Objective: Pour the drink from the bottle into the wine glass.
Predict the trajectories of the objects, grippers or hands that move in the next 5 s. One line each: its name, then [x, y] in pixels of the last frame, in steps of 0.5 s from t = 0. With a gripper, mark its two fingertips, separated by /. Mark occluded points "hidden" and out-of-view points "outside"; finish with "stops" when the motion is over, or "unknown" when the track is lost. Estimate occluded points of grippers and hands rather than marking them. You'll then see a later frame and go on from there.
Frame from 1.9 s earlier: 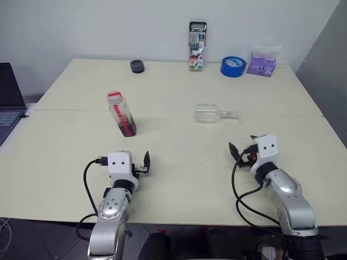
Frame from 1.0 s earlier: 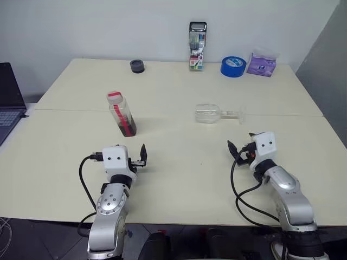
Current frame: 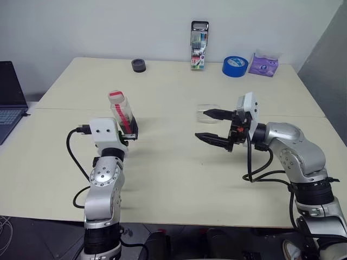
clear drink bottle with red stripe: [123, 114] [123, 114] [123, 114] [125, 114] [163, 113] [192, 133] [194, 135] [192, 147] [192, 145] [196, 139] [196, 138]
bottle cap with red stripe: [114, 97] [117, 96] [120, 96] [121, 95] [162, 95] [194, 114] [197, 115] [195, 130] [192, 127] [196, 120] [196, 119]
left gripper: [107, 119]/[133, 116] [109, 111]/[135, 109] [111, 104]/[136, 102] [114, 101]/[134, 100] [153, 100]/[173, 103] [186, 117]/[202, 131] [189, 118]/[205, 132] [190, 131]/[205, 147] [188, 129]/[204, 144] [191, 123]/[205, 137] [191, 122]/[207, 136]
right gripper: [195, 134]/[203, 112] [193, 133]/[202, 111] [191, 133]/[201, 110] [190, 131]/[200, 109] [181, 123]/[193, 102] [179, 119]/[192, 101] [184, 119]/[191, 107] [187, 139]/[185, 123] [208, 145]/[209, 121] [182, 125]/[197, 103] [184, 121]/[192, 109]

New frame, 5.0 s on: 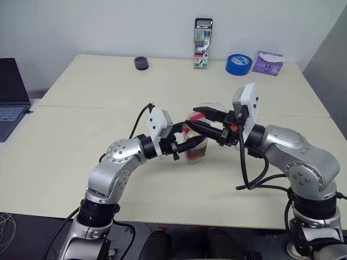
bottle cap with red stripe: [196, 119] [196, 123] [196, 124] [195, 121] [194, 120] [194, 120] [194, 121] [201, 111] [227, 112] [252, 137] [263, 157]
left gripper: [191, 122]/[207, 136] [190, 126]/[207, 141] [190, 127]/[207, 141] [189, 124]/[205, 139] [188, 123]/[205, 137] [188, 123]/[204, 138] [188, 123]/[204, 138] [188, 123]/[204, 138] [188, 123]/[204, 138] [189, 124]/[205, 138] [184, 122]/[200, 135]
right gripper: [184, 121]/[192, 109] [189, 130]/[187, 116] [204, 145]/[205, 119] [190, 129]/[200, 105] [190, 127]/[202, 103] [190, 131]/[199, 108] [185, 126]/[192, 109] [190, 113]/[196, 101] [216, 113]/[223, 104] [241, 134]/[251, 128] [245, 149]/[262, 141]

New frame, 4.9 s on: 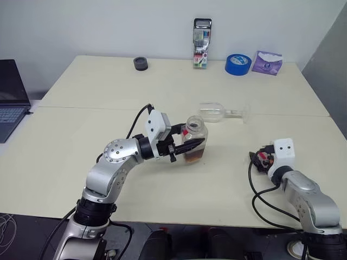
clear drink bottle with red stripe: [195, 140] [170, 127] [146, 114] [130, 108] [129, 111] [128, 112] [128, 113] [128, 113] [127, 113] stops
left gripper: [189, 124]/[205, 139] [163, 113]/[179, 122] [136, 102]/[153, 105] [119, 97]/[136, 96] [115, 101]/[138, 100] [113, 109]/[140, 108] [128, 126]/[153, 130] [155, 135]/[176, 147] [167, 135]/[185, 151] [167, 134]/[185, 150] [163, 136]/[183, 151]
right gripper: [249, 152]/[266, 145] [230, 139]/[245, 126] [210, 125]/[223, 107] [197, 118]/[208, 96] [195, 119]/[206, 97] [196, 124]/[207, 102] [206, 134]/[219, 113] [216, 134]/[225, 115] [220, 126]/[224, 107] [224, 120]/[227, 102] [223, 115]/[225, 107]

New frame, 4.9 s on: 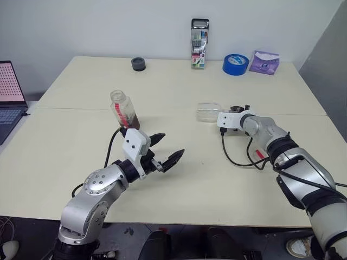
clear wine glass: [222, 113] [200, 98] [177, 82] [181, 105] [190, 115] [185, 113] [180, 111] [180, 112] [183, 112] stops
left gripper: [166, 134]/[185, 149] [151, 146]/[173, 159] [136, 159]/[162, 170] [130, 168]/[156, 178] [132, 167]/[158, 177] [135, 162]/[161, 172] [138, 155]/[165, 165] [139, 148]/[167, 158] [129, 146]/[157, 154] [112, 136]/[140, 140] [103, 129]/[131, 131]
right gripper: [228, 116]/[230, 108] [201, 108]/[205, 103] [174, 99]/[181, 97] [178, 118]/[185, 116] [185, 126]/[192, 124] [181, 124]/[188, 122] [174, 125]/[184, 121] [175, 132]/[190, 125] [193, 143]/[207, 131] [196, 151]/[204, 131] [196, 154]/[202, 129]

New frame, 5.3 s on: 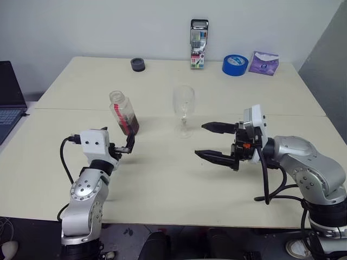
clear drink bottle with red stripe: [125, 113] [125, 113] [125, 113] [125, 113] [127, 113] [138, 97] [149, 81] [153, 77] [157, 75] [160, 73] [162, 69]
left gripper: [106, 127]/[132, 129] [95, 125]/[123, 128] [108, 110]/[133, 116] [113, 109]/[137, 114] [119, 110]/[140, 116] [131, 93]/[149, 101] [143, 75]/[158, 86] [146, 68]/[157, 81] [149, 62]/[155, 76] [150, 58]/[154, 73] [152, 56]/[154, 70]
right gripper: [194, 151]/[201, 126] [194, 148]/[202, 123] [192, 145]/[201, 120] [192, 144]/[202, 120] [192, 144]/[203, 120] [194, 131]/[207, 109] [195, 118]/[210, 99] [195, 116]/[211, 97] [195, 116]/[212, 98] stops

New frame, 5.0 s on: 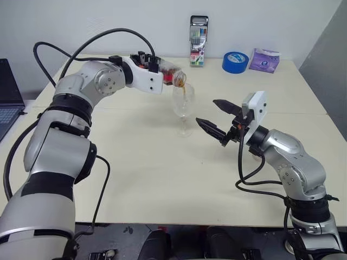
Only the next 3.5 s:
clear drink bottle with red stripe: [162, 69] [161, 66] [159, 65] [158, 63] [160, 69] [135, 59] [116, 94] [112, 122]
left gripper: [152, 56]/[154, 70] [151, 52]/[152, 66] [149, 50]/[150, 64] [148, 49]/[149, 62] [150, 55]/[153, 69] [126, 57]/[143, 64] [107, 97]/[127, 98] [104, 122]/[123, 123]
right gripper: [195, 118]/[213, 100] [192, 115]/[210, 97] [192, 113]/[210, 94] [192, 113]/[211, 95] [193, 114]/[211, 96] [196, 130]/[212, 109] [197, 148]/[209, 124] [196, 152]/[207, 126]

